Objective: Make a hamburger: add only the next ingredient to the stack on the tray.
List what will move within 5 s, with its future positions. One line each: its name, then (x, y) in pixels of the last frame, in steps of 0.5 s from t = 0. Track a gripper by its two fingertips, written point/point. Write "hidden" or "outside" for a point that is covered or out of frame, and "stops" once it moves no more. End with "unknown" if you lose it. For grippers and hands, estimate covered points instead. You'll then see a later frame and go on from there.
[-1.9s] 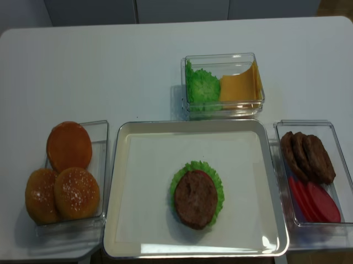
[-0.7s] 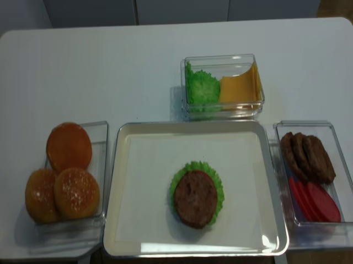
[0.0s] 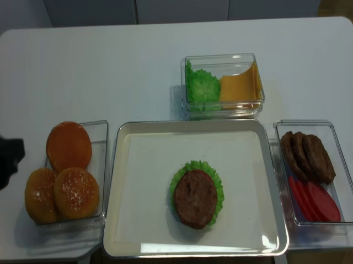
sesame top bun: (44, 196) (44, 197) (44, 197) (44, 197) (43, 197) (42, 195) (38, 181) (37, 135) (69, 122) (128, 128) (158, 141)
black robot gripper: (24, 152)/(15, 168) (33, 151)/(25, 157) (38, 166)/(28, 173) (43, 181)/(31, 190) (45, 188)/(34, 196) (43, 187)/(35, 193) (39, 172)/(31, 178) (35, 127)/(27, 132) (66, 114)/(59, 119) (126, 120)/(119, 126) (157, 135)/(150, 140)

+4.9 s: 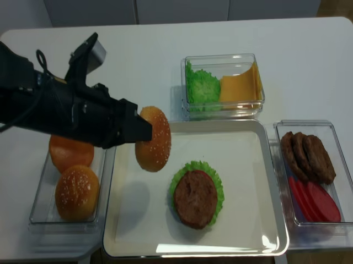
sesame top bun: (153, 139) (188, 155) (201, 173) (200, 182) (199, 179) (201, 182) (203, 186) (201, 186) stops
black robot gripper: (152, 133)/(145, 138) (186, 148)/(179, 153) (198, 164)/(191, 170) (196, 173)/(188, 179) (194, 170)/(187, 176) (195, 173)/(188, 179) (197, 176)/(190, 184) (195, 176)/(188, 183) (193, 175)/(186, 182) stops

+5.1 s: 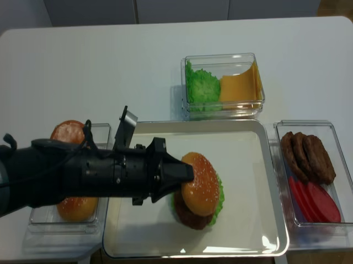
sesame top bun: (200, 184) (198, 186) (197, 187) (196, 188) (196, 190) (196, 192) (197, 194) (197, 194) (200, 194) stops
black robot gripper: (193, 173)/(186, 180) (192, 176)/(185, 184) (191, 177)/(185, 184) (193, 174)/(182, 188) (194, 173)/(181, 190) (194, 174)/(181, 192) (196, 174)/(182, 193) (193, 172)/(179, 190) (195, 169)/(180, 189) (186, 169)/(170, 184) (155, 193)/(140, 199)

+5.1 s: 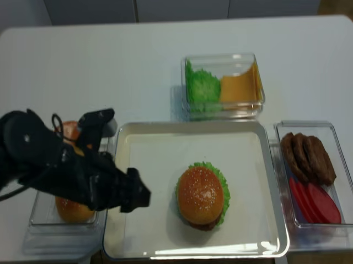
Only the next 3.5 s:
black robot gripper: (149, 198)/(134, 202) (98, 191)/(86, 199) (37, 202)/(25, 227) (19, 253)/(8, 263) outside outside outside outside

